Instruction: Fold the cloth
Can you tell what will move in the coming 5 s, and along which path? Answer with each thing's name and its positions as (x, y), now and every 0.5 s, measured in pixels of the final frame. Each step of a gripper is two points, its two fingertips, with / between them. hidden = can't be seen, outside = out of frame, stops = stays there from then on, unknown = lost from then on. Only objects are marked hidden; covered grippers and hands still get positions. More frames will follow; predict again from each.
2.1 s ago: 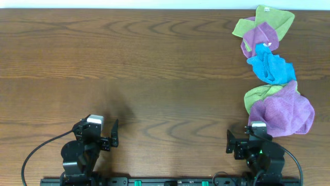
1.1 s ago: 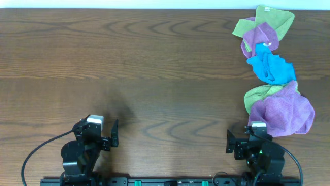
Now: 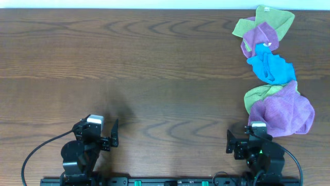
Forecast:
large purple cloth: (282, 113) (282, 113) (282, 113) (282, 113) (282, 113) (274, 109) (246, 96) (218, 84) (195, 76) (173, 70) (155, 72)
green cloth: (269, 99) (269, 99) (269, 99) (269, 99) (269, 99) (268, 99) (264, 99) (260, 98) stops
robot's right gripper: (228, 131)/(254, 130) (233, 115)/(259, 117) (268, 109)/(291, 126) (284, 116)/(304, 139) (272, 113)/(291, 132) (276, 122)/(276, 122) (259, 71)/(259, 71) (233, 70)/(233, 70) (185, 63)/(185, 63) (179, 62)/(195, 63) (160, 57)/(171, 43)

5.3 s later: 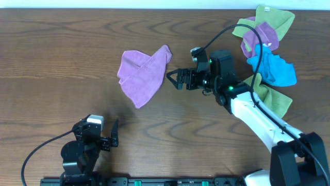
large purple cloth: (143, 74) (144, 75) (144, 75) (144, 75) (144, 75) (161, 65) (185, 50) (201, 41) (174, 61) stops
robot's right gripper: (167, 75)/(184, 74) (161, 70)/(179, 65) (154, 73)/(169, 68) (150, 75)/(167, 68) (154, 77)/(168, 72) (159, 73)/(159, 73) (163, 48)/(163, 48) (188, 20)/(188, 20) (142, 66)/(162, 50) (168, 60)/(182, 54) (170, 53)/(170, 53)

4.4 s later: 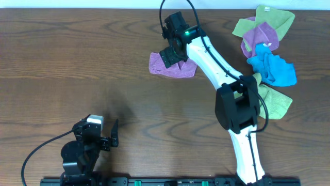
large purple cloth: (174, 63) (174, 63) (174, 63) (174, 63) (171, 60) (157, 49) (146, 65) (141, 79) stops
robot's right gripper: (167, 61)/(184, 53) (172, 54)/(172, 54) (144, 37)/(156, 29) (172, 52)/(185, 45) (169, 61)/(169, 61) (134, 30)/(134, 30) (105, 40)/(105, 40) (155, 51)/(176, 40) (138, 74)/(152, 62) (125, 99)/(133, 87) (134, 93)/(134, 91)

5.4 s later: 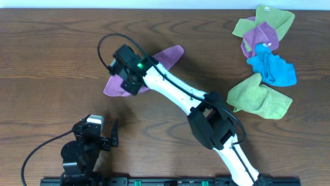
large purple cloth: (140, 74) (137, 58) (144, 54) (153, 55) (151, 56) (150, 56) (150, 56) (152, 59) (156, 66) stops
robot's right gripper: (128, 82)/(128, 82) (125, 35)/(125, 35) (157, 18)/(157, 18) (125, 38)/(137, 24) (144, 65)/(160, 50) (187, 52)/(187, 52) (188, 56)/(188, 56) (192, 63)/(192, 63) (183, 94)/(183, 94) (186, 91)/(196, 88) (184, 69)/(202, 66)

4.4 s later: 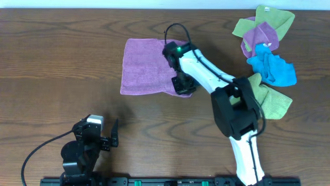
robot's left gripper: (92, 116)/(117, 121) (92, 116)/(117, 121) (92, 116)/(117, 121) (109, 117)/(130, 124) (117, 112)/(134, 121) (104, 97)/(120, 92) (109, 73)/(126, 66) (116, 82)/(132, 76) (130, 88)/(144, 82) (139, 98)/(150, 88) (141, 102)/(151, 92)
robot's right gripper: (189, 93)/(191, 93) (185, 72)/(201, 69) (180, 98)/(201, 88) (176, 142)/(195, 127) (174, 124)/(199, 109) (181, 96)/(207, 85) (183, 90)/(209, 80) (183, 89)/(209, 80) (183, 89)/(209, 79) (182, 90)/(208, 80) (180, 91)/(206, 80)

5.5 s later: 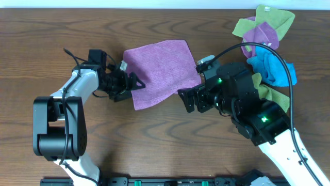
large purple cloth: (160, 72) (160, 72) (160, 72) (160, 76) (160, 76) (160, 76) (160, 76) (160, 76) (159, 79) (162, 81) (165, 84)
robot's left gripper: (132, 95)/(145, 87) (127, 105)/(143, 98) (139, 108)/(153, 102) (147, 119)/(154, 115) (140, 111)/(147, 108) (138, 101)/(145, 99) (125, 68)/(139, 64) (122, 69)/(138, 63) (121, 68)/(138, 62) (121, 68)/(138, 62) (125, 75)/(141, 69)
robot's right gripper: (179, 92)/(204, 80) (176, 90)/(201, 79) (175, 91)/(200, 80) (174, 92)/(198, 81) (174, 93)/(197, 81) (187, 85)/(190, 84) (195, 87)/(195, 87) (195, 89)/(195, 89) (197, 100)/(197, 100) (200, 111)/(200, 111) (197, 98)/(199, 97)

